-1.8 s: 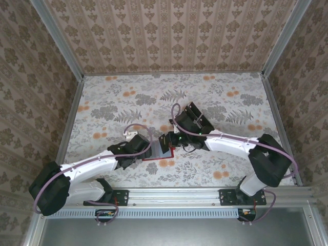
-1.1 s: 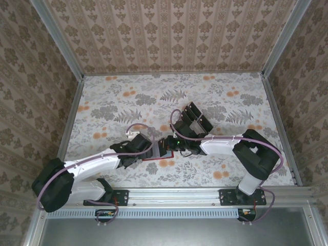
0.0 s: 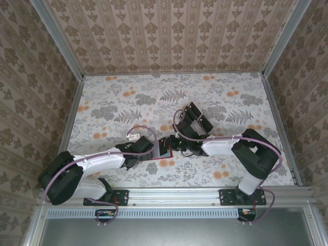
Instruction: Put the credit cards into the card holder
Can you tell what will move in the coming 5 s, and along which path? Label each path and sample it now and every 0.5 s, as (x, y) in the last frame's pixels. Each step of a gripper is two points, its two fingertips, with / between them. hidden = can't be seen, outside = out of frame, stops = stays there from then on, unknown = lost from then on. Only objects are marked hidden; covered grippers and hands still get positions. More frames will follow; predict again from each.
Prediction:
black credit card: (163, 147) (160, 142) (159, 144) (158, 145) (158, 147) (158, 148) (157, 149) stops
robot's left gripper: (128, 153)/(146, 150) (127, 154)/(145, 151) (127, 154)/(145, 151) (128, 154)/(145, 151) (128, 154)/(145, 151) (128, 154)/(145, 151) (125, 154)/(143, 151) (118, 157)/(136, 153) stops
robot's right gripper: (165, 143)/(166, 144) (163, 140)/(163, 140) (161, 141)/(162, 141) (160, 143)/(160, 143) (161, 145)/(161, 145) (160, 147)/(161, 147) (159, 147)/(159, 147) (158, 146)/(158, 147) (156, 146)/(157, 147) (156, 146)/(160, 147) (159, 147)/(160, 148)

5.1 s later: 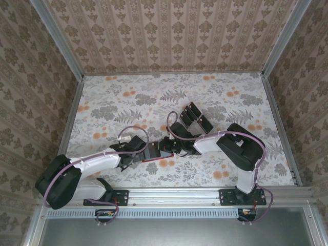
black credit card: (155, 150) (152, 150) (149, 151) (149, 151) (149, 151) stops
robot's left gripper: (120, 157)/(138, 153) (120, 157)/(138, 153) (120, 157)/(138, 153) (118, 153)/(135, 147) (116, 158)/(133, 152) (116, 157)/(133, 152) (116, 157)/(134, 152) (119, 150)/(136, 144) (118, 151)/(135, 145) (120, 152)/(137, 145) (130, 150)/(146, 144)
robot's right gripper: (159, 147)/(160, 147) (156, 148)/(157, 148) (152, 148)/(154, 148) (153, 148)/(158, 148) (154, 147)/(157, 148) (153, 147)/(155, 147) (152, 148)/(154, 148) (161, 140)/(169, 138) (163, 146)/(171, 142) (172, 143)/(172, 143) (171, 143)/(172, 143)

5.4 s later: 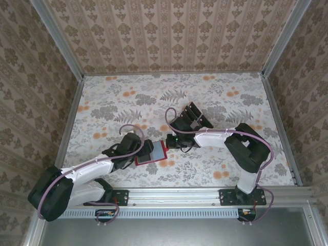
red card holder: (151, 153) (150, 153) (150, 153) (151, 152) (154, 152) (156, 151) stops
robot's left gripper: (134, 149)/(149, 144) (130, 150)/(146, 145) (130, 151)/(146, 146) (133, 150)/(149, 145) (138, 145)/(153, 140) (154, 141)/(169, 137) (154, 145)/(170, 141) (145, 139)/(160, 133) (128, 142)/(143, 135) (126, 148)/(142, 143) (131, 151)/(147, 147)
robot's right gripper: (168, 144)/(168, 144) (167, 144)/(168, 144) (167, 144)/(167, 144) (165, 145)/(166, 145) (165, 145)/(165, 145) (167, 142)/(173, 143) (176, 140)/(182, 141) (168, 146)/(173, 146) (161, 148)/(162, 148) (161, 154)/(162, 153) (160, 153)/(161, 153)

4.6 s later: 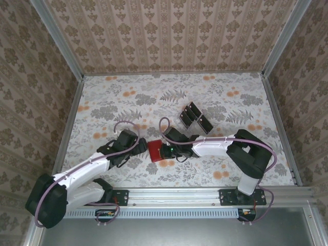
robot's left gripper: (126, 149)/(143, 144) (132, 151)/(149, 147) (136, 150)/(153, 147) stops
robot's right gripper: (161, 154)/(162, 154) (160, 153)/(161, 153) (161, 152)/(161, 152) (163, 144)/(166, 144) (161, 143)/(167, 142) (163, 144)/(165, 143) (164, 143)/(165, 143) (160, 145)/(160, 145) (160, 149)/(160, 149) stops

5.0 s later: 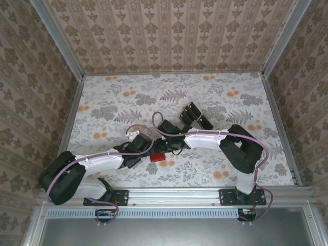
robot's left gripper: (135, 150)/(151, 145) (128, 151)/(144, 145) (128, 151)/(145, 146) (128, 151)/(145, 147) (128, 151)/(145, 147) (128, 150)/(145, 147) (129, 150)/(146, 146) (129, 150)/(146, 146) (123, 140)/(139, 133) (99, 125)/(118, 119) (85, 121)/(104, 116)
robot's right gripper: (159, 149)/(159, 149) (158, 149)/(159, 149) (159, 149)/(159, 149) (160, 148)/(160, 148) (160, 148)/(160, 148) (158, 149)/(158, 149) (157, 150)/(157, 150) (156, 150)/(158, 150) (151, 140)/(163, 138) (205, 107)/(222, 111) (231, 110)/(249, 116)

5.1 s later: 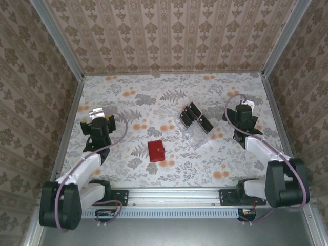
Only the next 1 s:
robot's left gripper: (87, 121)/(106, 117) (97, 118)/(116, 118) (97, 117)/(115, 116)
robot's right gripper: (230, 111)/(248, 117) (224, 114)/(242, 117) (221, 113)/(238, 114)

